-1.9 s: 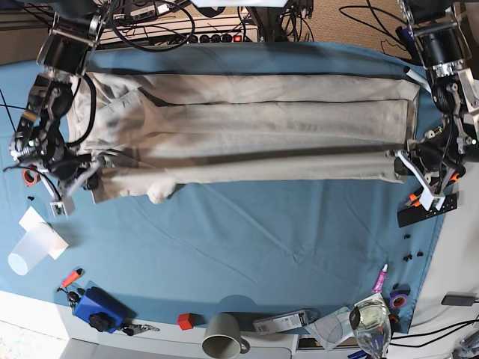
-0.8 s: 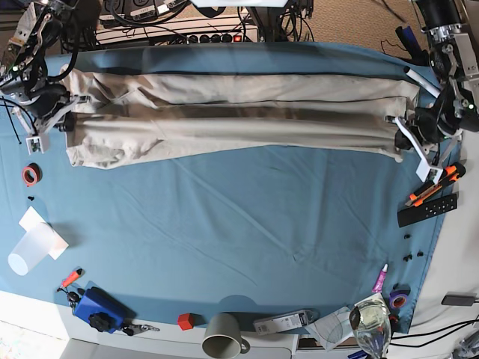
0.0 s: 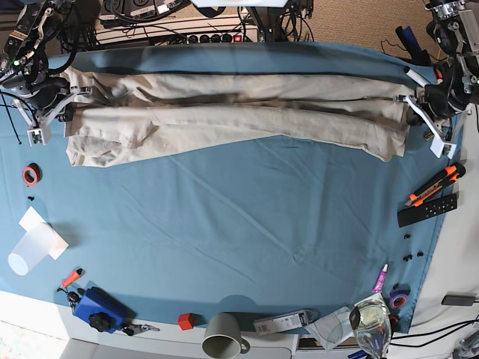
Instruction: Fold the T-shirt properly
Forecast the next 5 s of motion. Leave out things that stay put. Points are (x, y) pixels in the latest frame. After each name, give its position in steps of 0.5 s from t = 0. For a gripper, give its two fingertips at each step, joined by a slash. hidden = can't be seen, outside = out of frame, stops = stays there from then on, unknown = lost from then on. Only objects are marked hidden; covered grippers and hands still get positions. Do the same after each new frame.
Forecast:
beige T-shirt: (233, 114) (233, 114) (233, 114) (233, 114) (233, 114) (233, 114) (233, 114) (233, 114) (232, 114) (229, 114) (223, 117)
robot's left gripper: (409, 125)/(408, 125) (420, 143)/(402, 139) (408, 148)/(389, 148) (405, 134)/(387, 139) (394, 127)/(387, 129) (389, 128)/(386, 129) (401, 128)/(384, 130) (417, 127)/(398, 129) (395, 117)/(382, 119) (378, 120)/(375, 120) (362, 141)/(359, 140)
robot's right gripper: (71, 110)/(70, 110) (77, 98)/(67, 100) (78, 90)/(68, 92) (78, 91)/(68, 92) (78, 91)/(68, 93) (77, 97)/(67, 98) (75, 97)/(65, 99) (75, 98)/(64, 99) stops

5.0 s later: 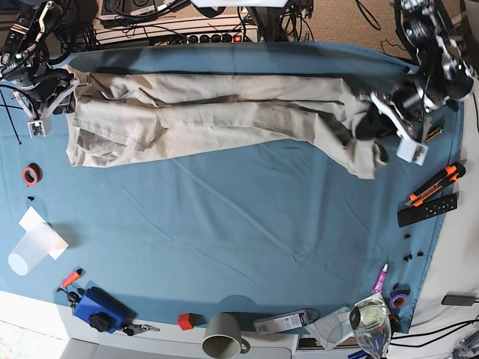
beige T-shirt: (223, 117) (203, 117) (185, 116) (175, 116) (174, 115) (174, 114) (174, 114) (174, 114) (174, 114) (174, 114) (155, 119)
robot's left gripper: (362, 141)/(359, 140) (290, 126)/(287, 123) (204, 118)/(201, 116) (188, 125)/(185, 122) (196, 134)/(178, 119) (213, 113)/(203, 105) (214, 102)/(204, 94) (214, 97)/(204, 89) stops
robot's right gripper: (74, 101)/(64, 103) (74, 103)/(64, 104) (74, 103)/(64, 104) (74, 103)/(64, 104) (74, 104)/(64, 105) (51, 124)/(40, 125) (46, 116)/(27, 117) (57, 121)/(36, 119) (79, 109)/(65, 106) (99, 114)/(87, 111) (100, 114)/(98, 114)

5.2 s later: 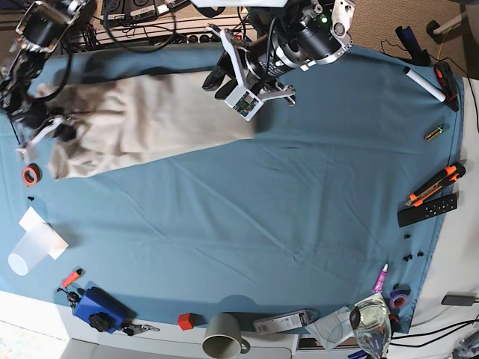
beige T-shirt: (147, 120) (136, 123) (124, 125) (144, 123) (154, 120) (153, 116) stops
robot's left gripper: (214, 97)/(204, 89) (220, 97)/(213, 91) (249, 90)/(242, 85) (254, 86)/(247, 81) (253, 87)/(246, 82) (253, 84)/(246, 79) (252, 85)/(245, 81) (293, 100)/(292, 100) (377, 91)/(377, 91) (374, 27)/(373, 27) outside
robot's right gripper: (76, 128)/(74, 128) (55, 145)/(53, 144) (83, 141)/(80, 142) (143, 119)/(141, 121) (168, 104)/(159, 112) (174, 115)/(165, 125) (151, 126)/(147, 128) (126, 143)/(124, 143) (74, 96)/(73, 96) (101, 18)/(101, 18) outside

